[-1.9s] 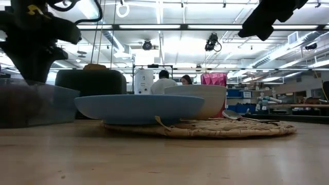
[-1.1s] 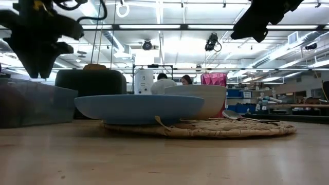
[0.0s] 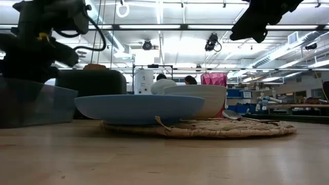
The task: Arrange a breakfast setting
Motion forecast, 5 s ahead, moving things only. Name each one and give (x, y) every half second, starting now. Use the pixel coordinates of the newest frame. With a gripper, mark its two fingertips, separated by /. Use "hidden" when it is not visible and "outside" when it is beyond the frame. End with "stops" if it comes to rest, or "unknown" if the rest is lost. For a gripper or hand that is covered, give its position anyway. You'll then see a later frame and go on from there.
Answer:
red apple: (11, 104) (11, 104) (9, 104) (7, 92) (31, 64) (85, 58) (121, 79) (150, 96) (150, 98) stops
robot's left gripper: (29, 103)/(20, 100) (32, 105)/(23, 102) (23, 111)/(13, 110) (22, 95)/(21, 94) (40, 47)/(40, 46) (124, 41)/(125, 40) (154, 76)/(155, 76) (161, 88)/(162, 88) (158, 90)/(161, 89) (159, 86)/(165, 84) (158, 66)/(163, 63)
robot's right gripper: (230, 34)/(229, 40) (231, 33)/(230, 40) (233, 33)/(231, 40) (234, 30)/(231, 36) (233, 28)/(231, 34) (236, 7)/(233, 14) outside/(236, 4) outside/(238, 2) outside/(238, 2) outside/(238, 3) outside/(240, 0)

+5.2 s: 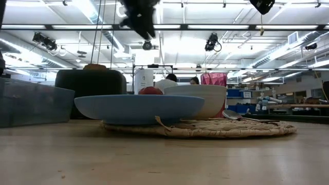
slice of toast: (95, 76) (95, 76) (95, 76) (95, 76) (96, 76) (95, 76) (95, 76) (94, 76) (93, 76) (99, 64) (114, 35)
robot's left gripper: (148, 40)/(153, 37) (104, 48)/(107, 47) (105, 64)/(103, 62) (99, 68)/(98, 66) (97, 68)/(96, 67) (92, 74)/(92, 72) (96, 68)/(95, 67) (93, 72)/(92, 71) (91, 71)/(90, 70) (90, 70)/(89, 69) (97, 60)/(97, 60)

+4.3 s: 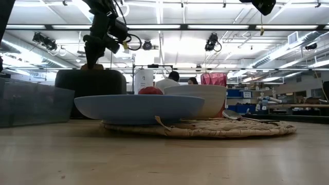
slice of toast: (93, 76) (108, 47) (123, 18) (133, 12) (135, 40) hidden hidden hidden hidden hidden hidden
robot's left gripper: (90, 70)/(89, 69) (93, 66)/(93, 66) (114, 32)/(114, 32) outside (113, 13)/(112, 10) (118, 69)/(118, 67) (118, 46)/(119, 31) outside outside outside outside
robot's right gripper: outside/(238, 2) outside/(238, 3) outside/(237, 3) outside/(241, 6) outside outside outside outside/(205, 5) outside/(207, 4) outside outside

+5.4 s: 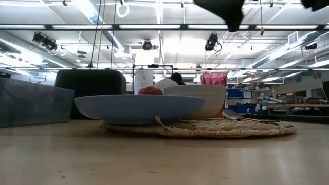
orange Cheerios cereal box: hidden hidden hidden hidden (211, 4) (243, 9) (258, 18) (264, 32) (261, 40) (262, 39) (263, 36)
robot's right gripper: outside/(192, 4) outside outside outside outside outside/(261, 3) outside/(281, 14) (295, 11)/(284, 30) (290, 21)/(280, 37) (290, 16)/(282, 29) (291, 12)/(283, 26)

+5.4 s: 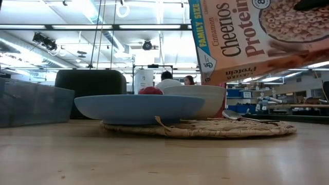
orange Cheerios cereal box: (264, 33) (265, 33) (265, 35) (264, 33) (263, 31) (265, 27) (265, 22) (262, 15) hidden hidden hidden
robot's right gripper: (293, 10)/(284, 24) (295, 10)/(285, 24) (294, 12)/(285, 26) (293, 10)/(283, 24) (291, 9)/(282, 22) (295, 4)/(285, 19) outside/(285, 15) outside/(281, 4) outside outside outside

